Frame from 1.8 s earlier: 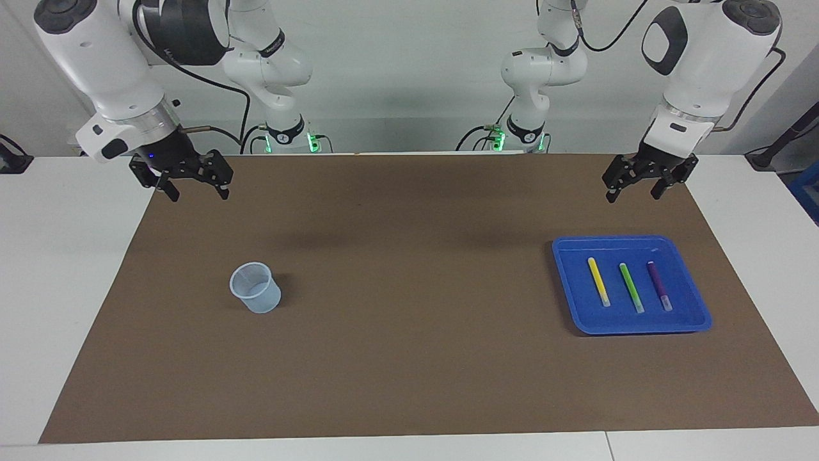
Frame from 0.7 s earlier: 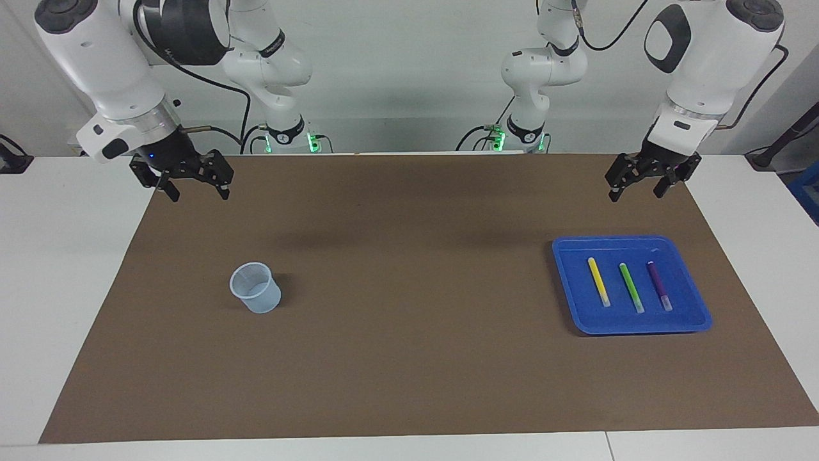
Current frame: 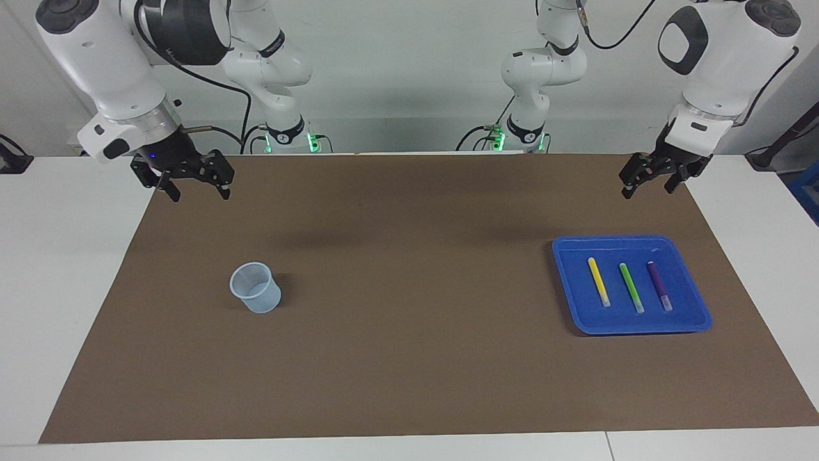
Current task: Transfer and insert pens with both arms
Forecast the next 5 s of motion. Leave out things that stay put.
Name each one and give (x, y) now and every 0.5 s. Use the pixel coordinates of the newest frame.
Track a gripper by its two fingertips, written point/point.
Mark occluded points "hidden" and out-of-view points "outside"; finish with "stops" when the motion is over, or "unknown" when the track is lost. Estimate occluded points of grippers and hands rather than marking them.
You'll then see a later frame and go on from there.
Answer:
yellow pen: (599, 282) (599, 282) (599, 282) (599, 282) (599, 282) (599, 282) (599, 282) (596, 283) (597, 279) (589, 275) (557, 269)
robot's left gripper: (628, 195)/(668, 190) (619, 195)/(658, 191) (610, 247)/(647, 243) (602, 273)/(636, 268) (591, 287)/(624, 283) (584, 287)/(617, 283) (583, 288)/(608, 285) (589, 288)/(600, 287) (593, 285)/(599, 284) (590, 281)/(595, 280) (557, 276)/(559, 272)
robot's right gripper: (179, 197)/(225, 195) (179, 197)/(225, 195) (179, 197)/(225, 195) (179, 197)/(225, 195) (180, 198)/(226, 196) (180, 198)/(226, 196) (181, 198)/(227, 196) (189, 198)/(233, 197) (192, 198)/(236, 196) (194, 198)/(238, 195) (209, 198)/(251, 191)

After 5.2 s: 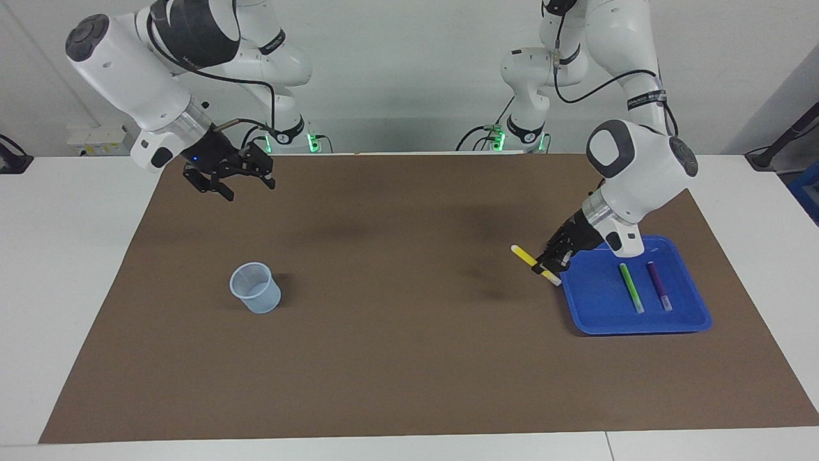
yellow pen: (536, 265) (472, 259) (423, 243) (390, 233) (375, 230) (371, 231) (372, 232) (372, 233) (367, 233) (344, 235) (279, 242)
robot's left gripper: (538, 272)/(539, 268) (473, 267)/(472, 261) (424, 250)/(422, 244) (393, 241)/(391, 235) (371, 234)/(369, 229) (374, 239)/(372, 234) (374, 239)/(372, 234) (373, 240)/(371, 235) (373, 240)/(370, 235) (384, 239)/(377, 224) (449, 261)/(437, 243)
robot's right gripper: (232, 197)/(271, 186) (269, 198)/(300, 180) (319, 219)/(350, 204) (333, 230)/(362, 217) (346, 233)/(369, 224) (343, 230)/(362, 222) (343, 229)/(358, 223) (350, 226)/(357, 223) (350, 225)/(356, 223) (333, 228)/(339, 226) (264, 235)/(272, 233)

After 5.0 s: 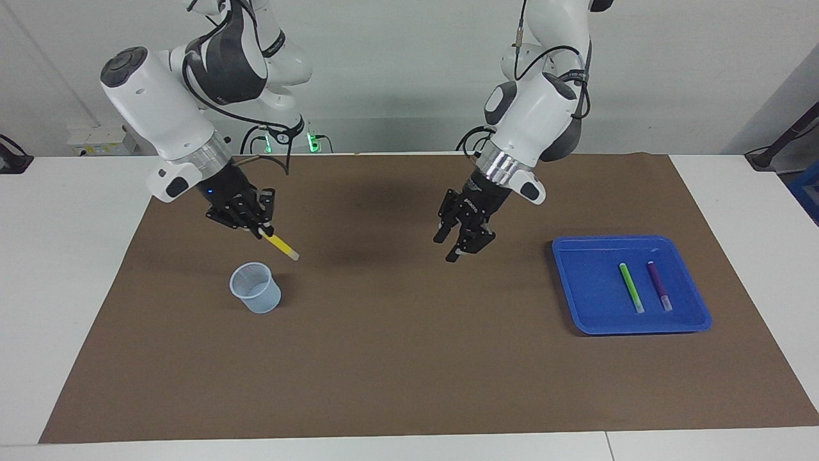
yellow pen: (278, 242) (227, 253) (237, 278) (252, 284) stops
robot's left gripper: (450, 261)/(437, 243) (479, 270)/(454, 241) (514, 277)/(482, 249) (530, 274)/(500, 248) (561, 274)/(545, 248) (591, 269)/(596, 249) (616, 273)/(642, 260) (624, 283)/(661, 279) (627, 292)/(663, 289) (613, 291)/(647, 290) (623, 293)/(636, 293)
robot's right gripper: (263, 235)/(271, 233) (210, 245)/(219, 243) (221, 270)/(230, 268) (206, 261)/(240, 256) (177, 207)/(224, 201) (184, 205)/(229, 200) stops

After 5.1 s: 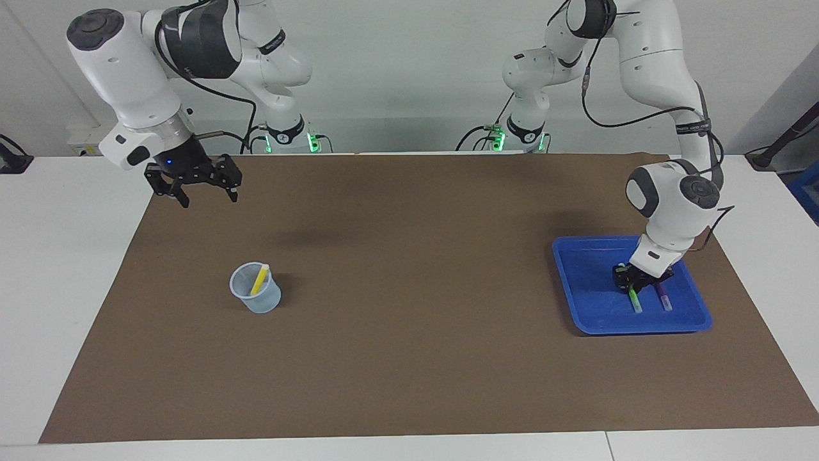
green pen: (630, 288) (632, 284) (611, 275) (539, 265) (451, 249) (394, 240) (362, 230) (355, 229) (357, 232) (352, 233) (325, 240)
robot's left gripper: (624, 293)/(635, 293) (629, 288)/(635, 288) (612, 282)/(617, 280) (542, 271)/(544, 267) (450, 256)/(450, 250) (395, 247)/(395, 242) (358, 235)/(358, 230) (357, 237)/(357, 232) (358, 238)/(358, 233) (358, 239)/(357, 235) (366, 245)/(362, 228)
robot's right gripper: (188, 204)/(233, 199) (189, 204)/(233, 199) (190, 204)/(234, 199) (222, 204)/(260, 193) (273, 212)/(307, 197) (298, 216)/(329, 202) (319, 227)/(347, 216) (325, 227)/(348, 218) (331, 226)/(345, 221) (337, 224)/(344, 221) (309, 229)/(316, 227)

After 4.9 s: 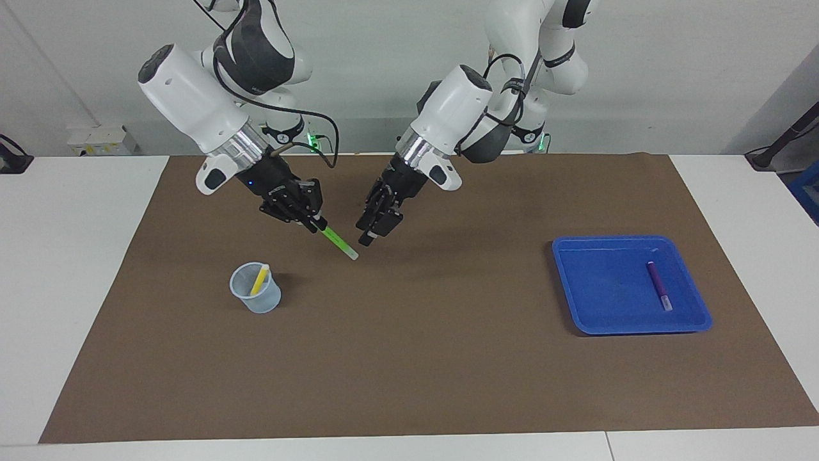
green pen: (334, 238) (267, 248) (241, 264) (245, 288) stops
robot's left gripper: (363, 244)/(360, 230) (418, 263)/(404, 235) (469, 284)/(445, 255) (500, 294)/(473, 265) (540, 301)/(522, 271) (582, 290)/(582, 265) (602, 279)/(623, 261) (625, 275)/(660, 266) (643, 290)/(680, 287) (658, 299)/(697, 300) (646, 294)/(682, 296)
robot's right gripper: (316, 229)/(323, 227) (257, 240)/(266, 238) (218, 255)/(227, 254) (226, 276)/(236, 274) (205, 268)/(244, 263) (185, 218)/(229, 213) (181, 209)/(226, 204) stops

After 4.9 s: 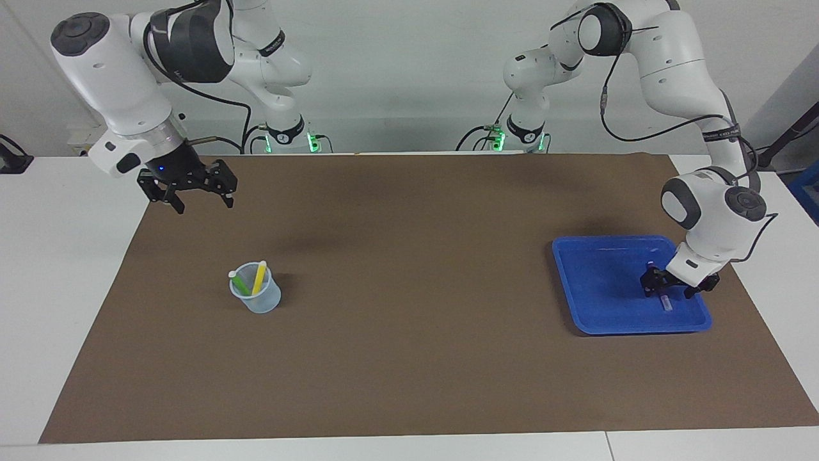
purple pen: (659, 286) (659, 286) (656, 285) (647, 279) (618, 279) (564, 281) (494, 275) (424, 265) (383, 255) (356, 241) (343, 237)
robot's left gripper: (649, 295)/(686, 296) (645, 295)/(676, 296) (655, 295)/(663, 296) (652, 292)/(659, 292) (622, 291)/(627, 290) (571, 292)/(573, 288) (504, 287)/(505, 281) (431, 273)/(432, 267) (388, 264)/(388, 259) (363, 250)/(363, 245) (351, 247)/(351, 242)
robot's right gripper: (183, 210)/(229, 204) (184, 210)/(229, 204) (184, 208)/(229, 202) (183, 207)/(228, 202) (183, 207)/(228, 202) (217, 209)/(257, 200) (274, 219)/(306, 208) (329, 231)/(358, 221) (337, 232)/(368, 221) (324, 240)/(352, 228) (330, 238)/(347, 231)

